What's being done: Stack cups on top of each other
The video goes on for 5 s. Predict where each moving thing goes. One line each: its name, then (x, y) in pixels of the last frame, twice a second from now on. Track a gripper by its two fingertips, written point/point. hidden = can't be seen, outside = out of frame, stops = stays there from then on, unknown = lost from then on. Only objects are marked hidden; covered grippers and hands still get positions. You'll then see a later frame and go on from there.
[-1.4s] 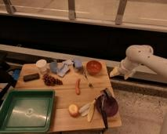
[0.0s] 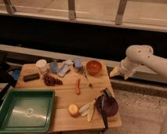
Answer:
robot's right gripper: (112, 75)/(127, 77) (112, 75)/(127, 77) (110, 74)/(125, 74) (96, 70)/(110, 68) (93, 70)/(107, 68) (88, 67)/(102, 63) (74, 62)/(87, 56) (64, 59)/(77, 54) (63, 59)/(76, 54) (53, 61)/(65, 56) (47, 64)/(59, 59)

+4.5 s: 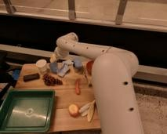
small blue cup: (54, 67) (54, 67) (54, 67) (54, 67) (54, 67) (54, 67) (51, 68) (50, 66) (49, 60) (45, 57) (41, 59)
robot's right gripper: (53, 61)/(65, 56) (47, 64)/(59, 59) (48, 64)/(60, 60) (51, 64)/(62, 60) (52, 66)/(63, 63) (52, 66)/(62, 63) (56, 64)/(57, 64) (55, 63)/(56, 62) (55, 55)/(56, 55) (51, 53)/(52, 52) (47, 55)/(48, 54)

